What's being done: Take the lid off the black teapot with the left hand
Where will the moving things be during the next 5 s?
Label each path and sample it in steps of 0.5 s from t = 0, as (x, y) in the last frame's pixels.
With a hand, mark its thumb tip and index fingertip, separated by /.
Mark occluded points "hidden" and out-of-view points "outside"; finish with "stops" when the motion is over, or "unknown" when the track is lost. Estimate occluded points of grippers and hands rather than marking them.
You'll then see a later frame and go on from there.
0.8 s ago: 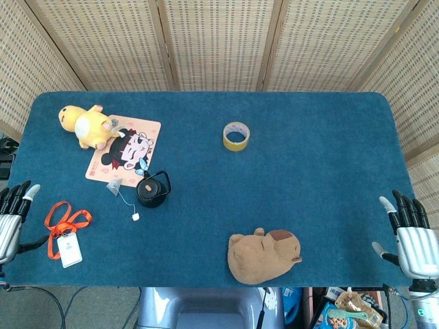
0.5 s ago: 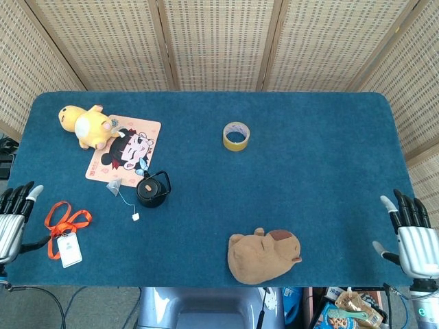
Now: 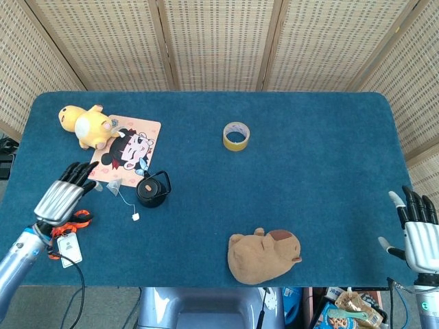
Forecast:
black teapot lid: (148, 188) (148, 188) (148, 188) (148, 188) (148, 188) (148, 188) (143, 185) (123, 196) (108, 209) (110, 212) (109, 215)
left robot hand: (93, 216)/(101, 189) (128, 188)/(136, 176) (138, 190)/(144, 180) (146, 192)/(151, 183) (146, 193)/(153, 184) (146, 192)/(151, 185) (141, 188)/(146, 182) (121, 198)/(127, 192) (106, 212)/(112, 204) (103, 210)/(107, 189) (80, 213)/(75, 168)
right robot hand: (380, 239)/(390, 193) (388, 236)/(400, 191) (388, 235)/(401, 190) (389, 235)/(402, 190) (389, 235)/(402, 190) (391, 234)/(404, 189) (390, 235)/(403, 190) (388, 236)/(401, 191) (386, 237)/(398, 191) stops

